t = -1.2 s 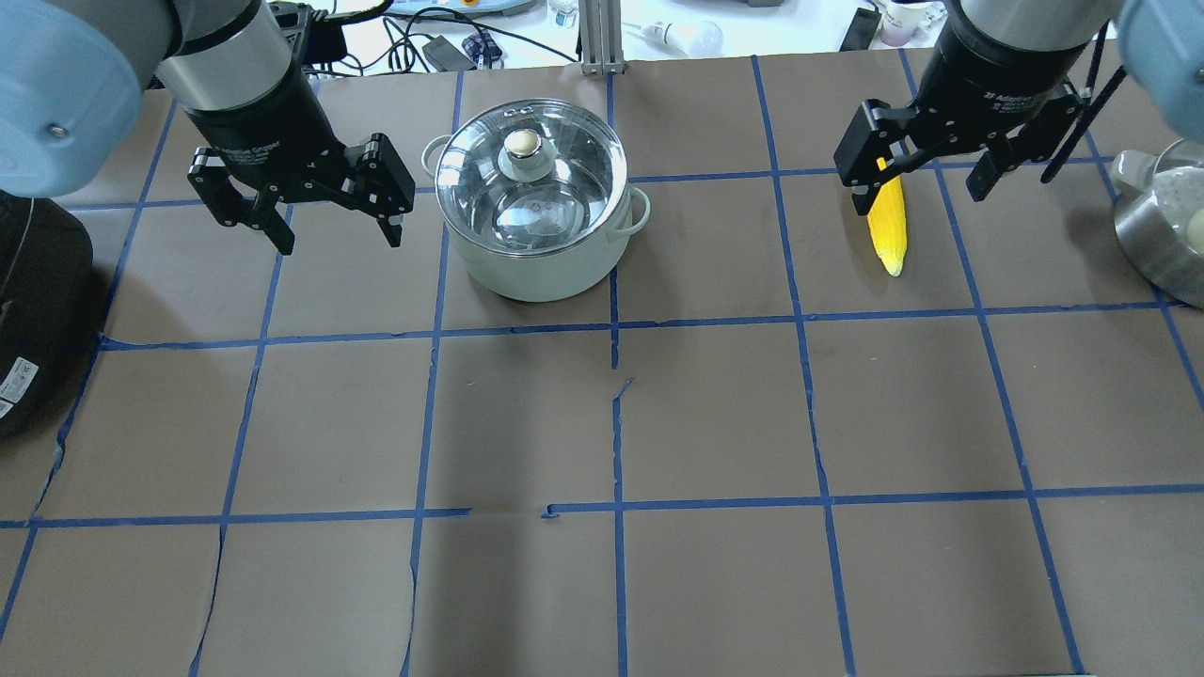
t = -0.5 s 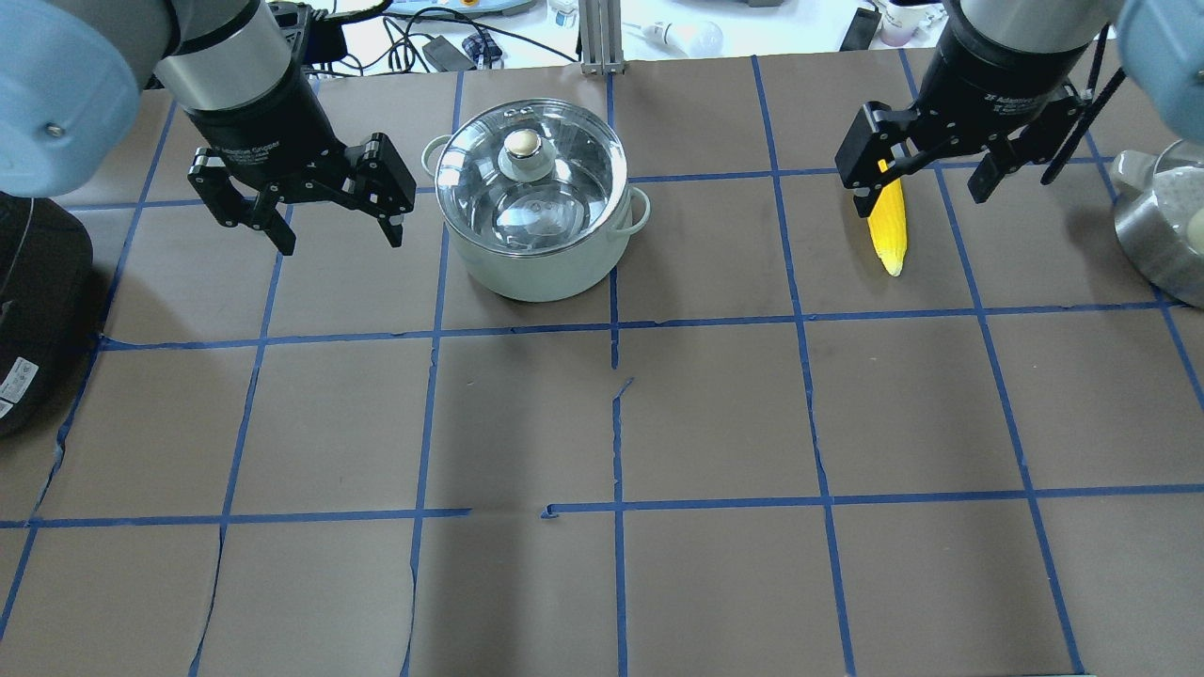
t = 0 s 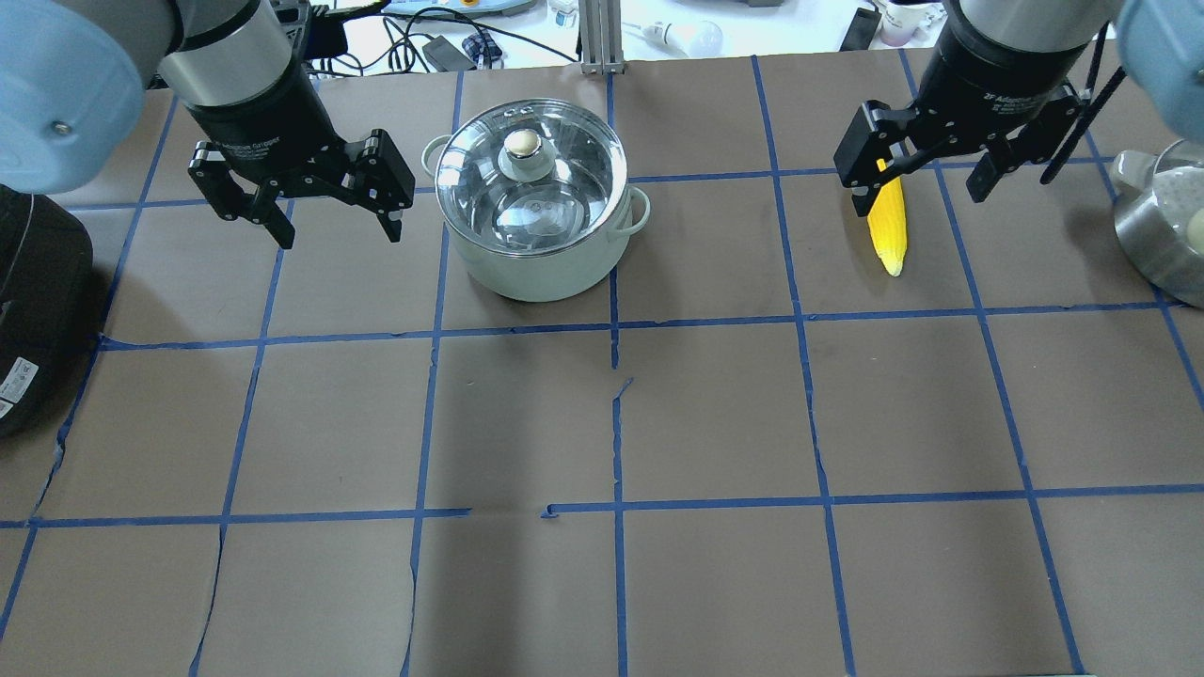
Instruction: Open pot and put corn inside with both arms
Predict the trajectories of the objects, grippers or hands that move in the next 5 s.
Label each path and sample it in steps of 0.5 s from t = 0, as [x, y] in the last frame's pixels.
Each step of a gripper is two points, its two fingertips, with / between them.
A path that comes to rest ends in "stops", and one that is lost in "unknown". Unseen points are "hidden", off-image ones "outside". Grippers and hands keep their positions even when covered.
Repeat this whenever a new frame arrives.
glass pot lid: [530, 175] [530, 175] [530, 175] [530, 175] [530, 175] [530, 175] [530, 175] [530, 175] [528, 170] [480, 154] [344, 170]
yellow corn cob: [886, 216] [886, 216] [886, 216] [886, 216] [886, 216] [886, 216] [886, 216] [886, 216] [885, 214] [883, 190] [821, 132]
robot's left gripper: [295, 242]/[393, 234] [286, 221]/[383, 212] [297, 208]/[391, 199] [311, 183]/[401, 172] [382, 142]/[463, 127] [465, 130]/[538, 120] [481, 148]/[549, 141] [492, 156]/[553, 151] [504, 154]/[541, 151] [463, 129]/[502, 129] [311, 142]/[353, 141]
robot's right gripper: [862, 207]/[967, 195] [864, 207]/[969, 195] [861, 207]/[966, 195] [866, 208]/[971, 196] [878, 188]/[978, 178] [867, 183]/[952, 176] [866, 182]/[937, 179] [857, 208]/[922, 205] [855, 219]/[910, 216] [872, 199]/[901, 198] [807, 131]/[839, 130]

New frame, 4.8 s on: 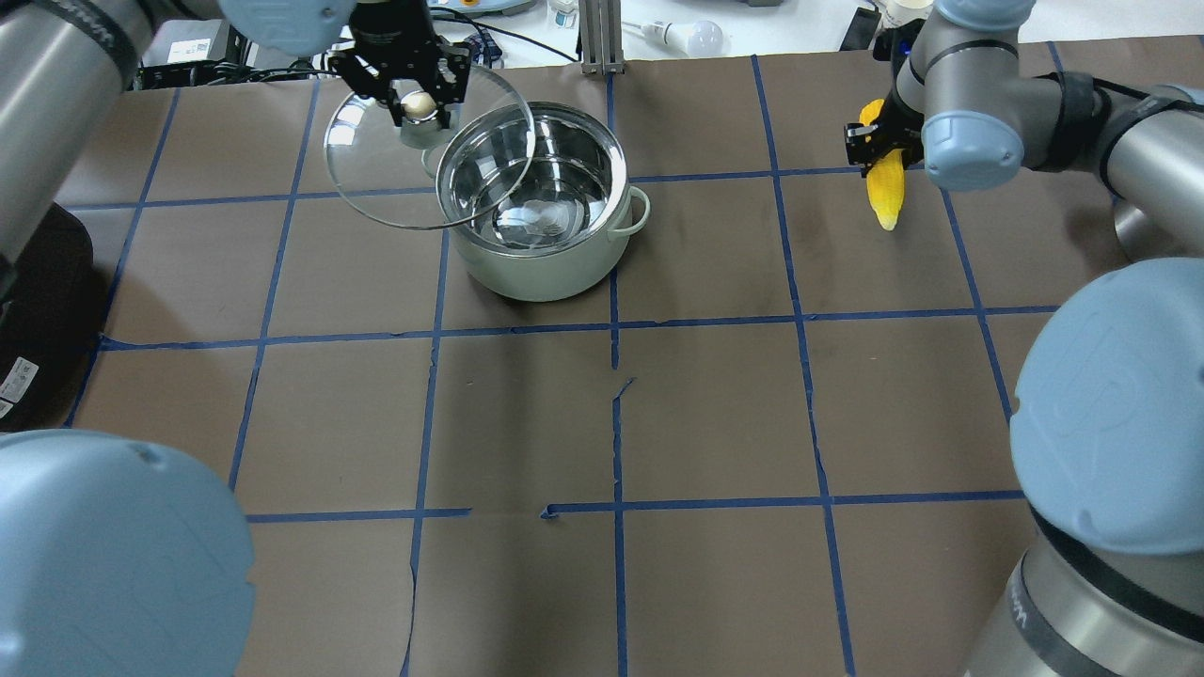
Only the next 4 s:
glass pot lid: [429, 145] [303, 212] [275, 287] [261, 326] [261, 335] [260, 344] stops
yellow corn cob: [882, 165] [739, 129] [601, 149] [536, 165] [535, 177] [535, 190] stops
robot's left gripper: [376, 122]/[417, 123] [253, 198]/[294, 194] [230, 271]/[267, 271] [227, 329]/[262, 332] [229, 332]/[263, 336] [208, 312]/[266, 319] [217, 223]/[292, 227] [312, 182]/[405, 183] [320, 201]/[418, 203]
robot's right gripper: [853, 158]/[883, 158] [712, 99]/[738, 99] [561, 120]/[586, 116] [508, 149]/[539, 144] [497, 142]/[567, 131] [629, 112]/[709, 108] [780, 156]/[872, 157] [856, 223]/[958, 220] [868, 229]/[976, 225]

